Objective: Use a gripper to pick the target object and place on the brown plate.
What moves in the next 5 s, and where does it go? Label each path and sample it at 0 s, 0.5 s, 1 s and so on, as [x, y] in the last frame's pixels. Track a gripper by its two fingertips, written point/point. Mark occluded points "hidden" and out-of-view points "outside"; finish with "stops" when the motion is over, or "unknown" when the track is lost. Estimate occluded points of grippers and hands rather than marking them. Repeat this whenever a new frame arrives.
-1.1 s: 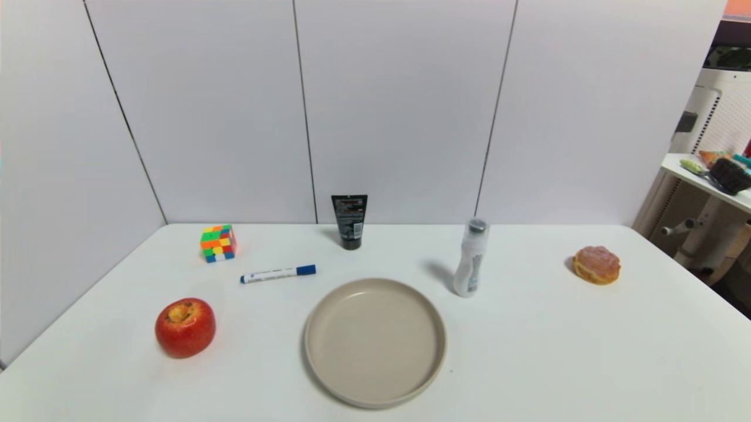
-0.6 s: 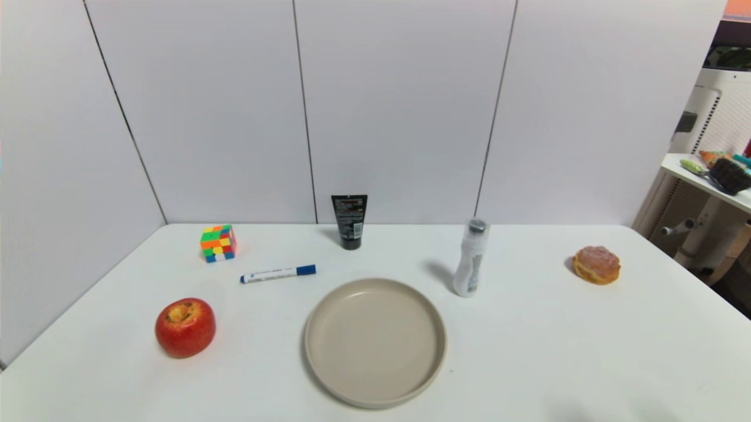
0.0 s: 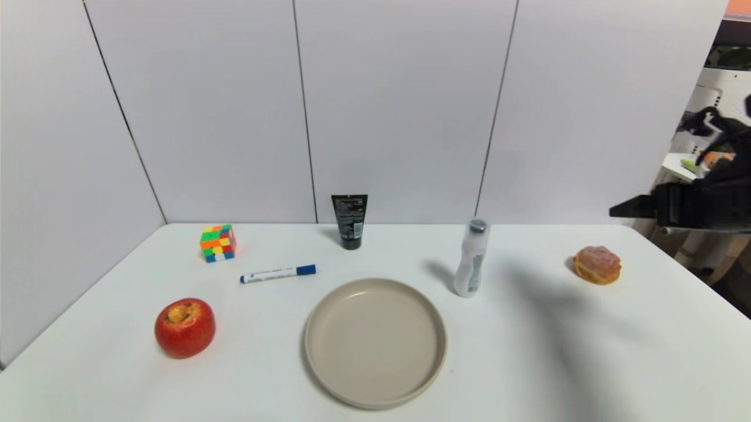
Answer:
pink-frosted cream puff: [596, 265] [596, 265] [596, 265] [599, 257] [581, 218] [523, 159] [453, 225] [419, 292] [405, 338] [398, 344] [397, 344]
robot's right gripper: [624, 212]/[694, 215] [580, 228]/[635, 234] [572, 254]/[624, 261] [585, 264]/[616, 268] [582, 203]/[608, 205] [509, 148]/[534, 146] [432, 208]/[456, 198] [402, 312]/[423, 295] [385, 346]/[414, 319] [384, 325]/[423, 290] [417, 274]/[463, 234]

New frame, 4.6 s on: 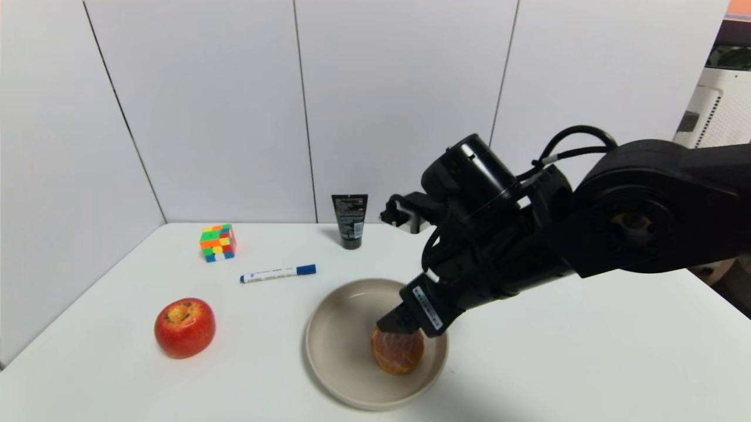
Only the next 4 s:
robot's right gripper: [385, 318]/[425, 282] [442, 262]/[488, 220] [659, 289]/[714, 247] [748, 388]/outside outside stops

